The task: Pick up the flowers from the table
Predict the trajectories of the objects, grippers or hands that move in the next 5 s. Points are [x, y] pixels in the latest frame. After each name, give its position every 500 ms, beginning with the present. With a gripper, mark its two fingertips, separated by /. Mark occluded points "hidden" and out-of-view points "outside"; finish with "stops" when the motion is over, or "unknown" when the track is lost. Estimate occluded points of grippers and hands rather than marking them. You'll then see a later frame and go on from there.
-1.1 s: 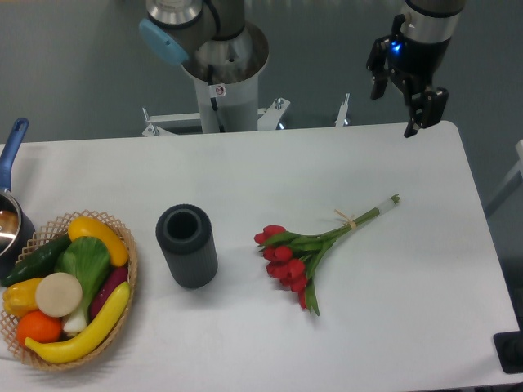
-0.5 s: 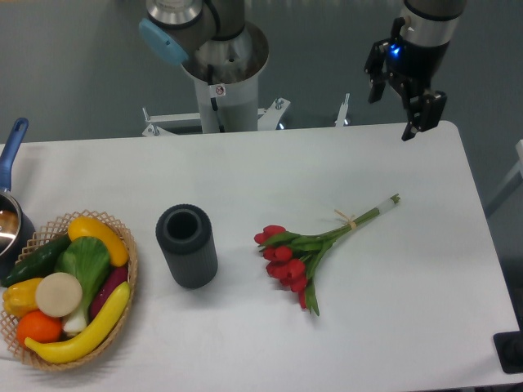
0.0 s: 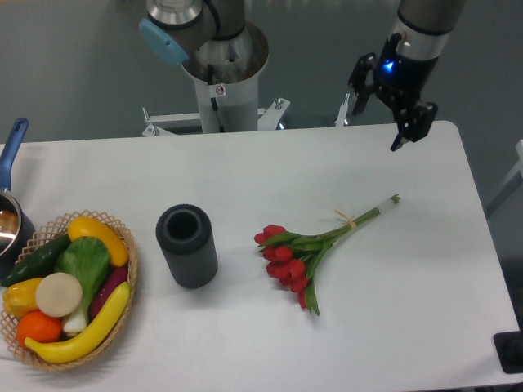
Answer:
bouquet of red tulips: [315, 247] [315, 247] [315, 247] [315, 247] [315, 247] [315, 247] [315, 247] [315, 247] [316, 246] [323, 246] [328, 234]
gripper: [394, 146]/[358, 114] [372, 186]/[339, 152] [356, 221]/[324, 187] [345, 239]/[315, 207] [337, 247]/[308, 216] [331, 257]/[301, 227] [329, 257]/[300, 227] [324, 262]/[297, 234] [319, 256]/[304, 241] [326, 258]/[313, 245] [332, 253]/[317, 240]

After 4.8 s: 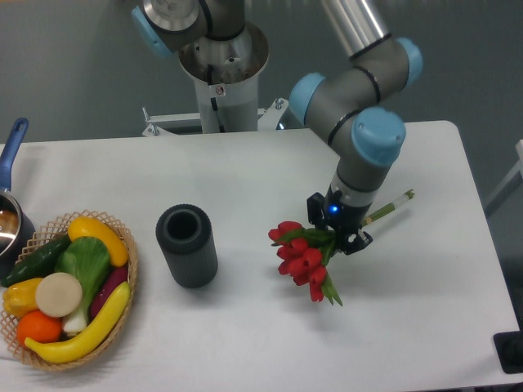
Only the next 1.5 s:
bouquet of red tulips: [330, 243] [322, 216] [315, 190] [311, 176]
gripper: [336, 252]/[322, 240] [320, 248]/[302, 236] [311, 223]/[288, 209] [306, 213]/[282, 197]

